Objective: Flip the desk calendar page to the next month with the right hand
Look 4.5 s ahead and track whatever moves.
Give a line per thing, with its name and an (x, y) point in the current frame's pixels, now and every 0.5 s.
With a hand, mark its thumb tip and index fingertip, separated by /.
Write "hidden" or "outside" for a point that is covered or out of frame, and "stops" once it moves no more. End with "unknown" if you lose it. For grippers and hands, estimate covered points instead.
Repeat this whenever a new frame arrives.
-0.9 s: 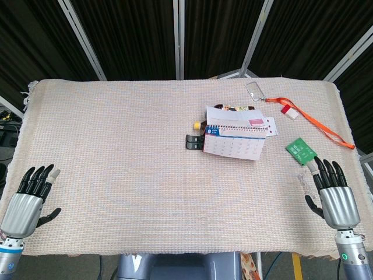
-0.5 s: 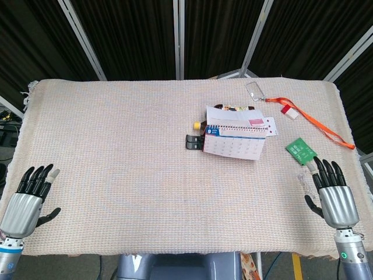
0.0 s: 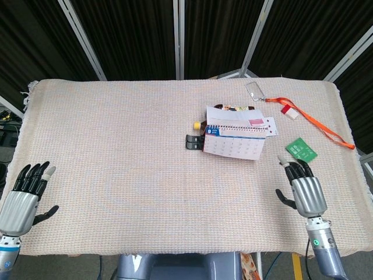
spiral desk calendar: (235, 134) (235, 134) (235, 133) (235, 131) (231, 129) (228, 130) (228, 134) (229, 132) (229, 130) (228, 129)
right robot hand: (277, 190)/(279, 156) (248, 184)/(256, 155) (245, 180)/(255, 155) (246, 173)/(256, 151) (235, 168)/(247, 145) (225, 163)/(237, 141) (240, 148)/(249, 120) (243, 138)/(250, 106) (239, 141)/(243, 106) (246, 152)/(248, 114)

